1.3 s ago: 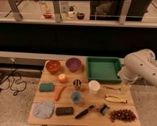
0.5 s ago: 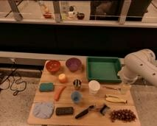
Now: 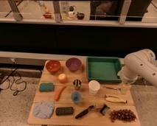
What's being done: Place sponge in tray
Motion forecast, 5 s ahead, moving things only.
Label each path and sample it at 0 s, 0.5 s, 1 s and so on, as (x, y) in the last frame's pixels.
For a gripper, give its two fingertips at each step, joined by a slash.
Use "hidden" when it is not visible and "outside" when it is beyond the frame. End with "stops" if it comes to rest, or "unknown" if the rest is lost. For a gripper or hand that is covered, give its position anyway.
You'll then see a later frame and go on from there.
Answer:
robot's right gripper: (123, 94)/(118, 76) (123, 94)/(118, 76) (123, 94)/(118, 76) (123, 95)/(118, 77) (114, 99)/(108, 81) (101, 102)/(95, 84) (101, 102)/(95, 84) (95, 107)/(88, 89) (80, 111)/(71, 93) (64, 114)/(55, 97) (62, 115)/(53, 98)

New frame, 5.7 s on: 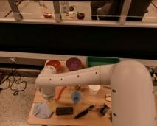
robot's right gripper: (51, 113)/(44, 97) (45, 105)/(39, 90) (44, 101)/(39, 87) (45, 99)/(40, 85) (45, 99)/(40, 85) (44, 98)/(40, 85) (43, 95)/(39, 82) (51, 93)/(48, 80) (51, 96)/(48, 84) (49, 96)/(47, 86) (48, 92)/(48, 88)

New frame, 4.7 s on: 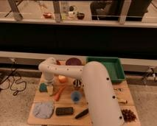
teal sponge: (47, 87) (47, 88) (47, 88) (43, 88) (40, 87) (37, 85) (36, 76) (43, 67) (46, 65) (49, 62) (54, 57)
robot's right gripper: (49, 95)/(47, 87) (48, 92)/(48, 89) (48, 92)/(47, 89) (41, 92)/(40, 88) (39, 91)/(38, 86) (39, 90)/(37, 86) (38, 81)/(37, 77) (45, 72)/(45, 67) (48, 70)/(48, 65) (48, 69)/(48, 65) (55, 63)/(56, 58)

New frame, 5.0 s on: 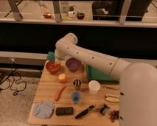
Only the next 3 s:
teal sponge: (54, 57) (60, 55) (67, 53) (71, 51) (73, 50) (82, 46) (86, 47)
robot's right gripper: (55, 63)/(56, 58) (67, 58)/(68, 54) (72, 57)/(73, 53) (72, 57)/(73, 53) (75, 55)/(76, 51) (85, 51)/(87, 47) (88, 51)/(90, 48)

